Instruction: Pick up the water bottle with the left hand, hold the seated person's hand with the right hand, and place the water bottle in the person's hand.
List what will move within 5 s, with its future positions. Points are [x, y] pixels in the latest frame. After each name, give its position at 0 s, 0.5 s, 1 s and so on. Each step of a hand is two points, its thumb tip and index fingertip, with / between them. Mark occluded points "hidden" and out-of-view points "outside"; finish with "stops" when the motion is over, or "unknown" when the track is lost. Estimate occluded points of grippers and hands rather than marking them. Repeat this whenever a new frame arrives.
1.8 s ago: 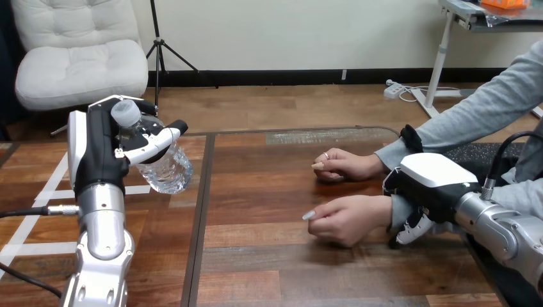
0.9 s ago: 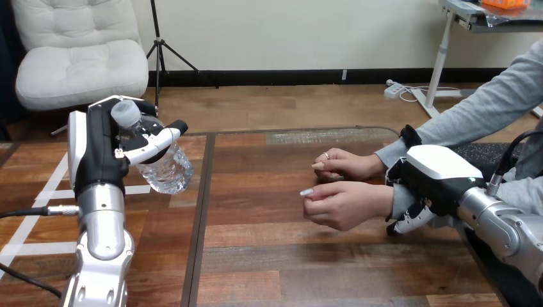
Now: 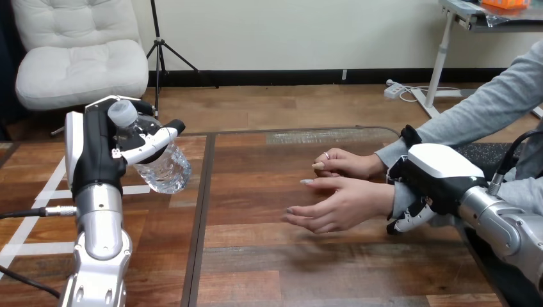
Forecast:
clear plastic water bottle: [151, 149] [152, 149] [153, 149] [154, 147] [159, 149] [167, 151] [187, 156] [213, 160] [239, 163] [253, 159] [266, 155]
left robot hand: [180, 125]/[154, 111] [181, 126]/[154, 111] [182, 125]/[155, 111] [183, 123]/[157, 109] [187, 126]/[161, 110] [196, 129]/[171, 114] [215, 136]/[192, 119] [241, 142]/[220, 124] [268, 147]/[249, 128] [284, 144]/[265, 124] [298, 141]/[279, 120]
right robot hand: [391, 229]/[389, 177] [390, 226]/[389, 175] [389, 223]/[390, 172] [386, 214]/[390, 165] [383, 210]/[388, 162] [381, 208]/[387, 160] [379, 208]/[385, 160] [377, 208]/[383, 160] [376, 208]/[381, 159] stops
human hand on the left: [302, 181]/[287, 209] [302, 180]/[286, 209] [301, 177]/[285, 207] [300, 166]/[284, 196] [298, 158]/[283, 190] [297, 155]/[282, 188] [295, 155]/[279, 188] [292, 159]/[278, 190] [290, 165]/[278, 195] stops

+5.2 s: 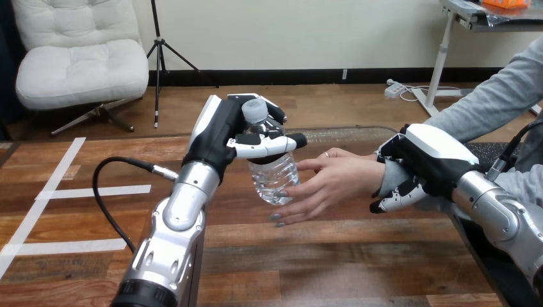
clear plastic water bottle: [270, 153] [283, 156] [291, 157] [297, 158] [302, 156] [304, 155] stops
left robot hand: [302, 140]/[283, 120] [318, 143]/[300, 122] [326, 146]/[308, 124] [332, 147]/[314, 125] [338, 146]/[320, 125] [340, 145]/[322, 124] [340, 147]/[323, 125] [340, 147]/[323, 125] [341, 146]/[324, 125] [344, 144]/[327, 120] [350, 130]/[334, 101]
human hand on the left: [294, 166]/[280, 193] [302, 166]/[276, 192] [307, 166]/[279, 191] [312, 166]/[283, 190] [316, 166]/[288, 188] stops

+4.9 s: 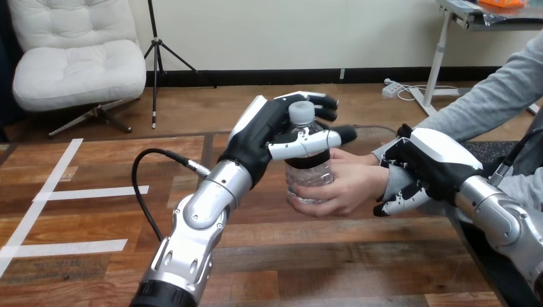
left robot hand: [352, 133]/[336, 103] [342, 118]/[328, 93] [332, 103]/[320, 82] [322, 92]/[314, 75] [314, 83]/[309, 72] [307, 79]/[305, 70] [304, 78]/[303, 70] [304, 78]/[302, 70] [303, 78]/[301, 70] [286, 80]/[285, 68] [258, 84]/[259, 65]
right robot hand: [378, 211]/[383, 162] [378, 211]/[383, 162] [378, 211]/[383, 162] [378, 212]/[382, 162] [378, 213]/[382, 163] [372, 214]/[378, 160] [365, 212]/[372, 157] [360, 207]/[366, 156] [354, 203]/[361, 155] [362, 190]/[364, 147] [377, 173]/[374, 134]

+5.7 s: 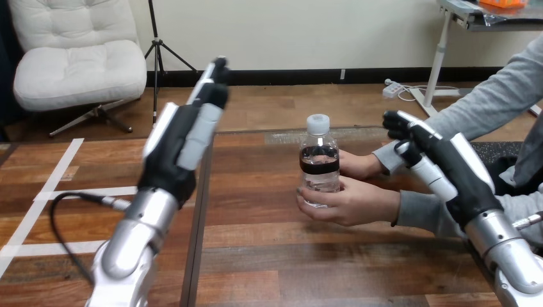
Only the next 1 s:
clear plastic water bottle: [319, 163] [324, 169] [327, 173]
left robot hand: [219, 89]/[222, 60] [200, 112]/[204, 77] [188, 126]/[193, 87]
right robot hand: [400, 148]/[387, 115] [426, 138]/[388, 97] [442, 131]/[389, 86]
human hand on the left: [327, 176]/[300, 190] [332, 183]/[302, 196] [335, 187]/[304, 200]

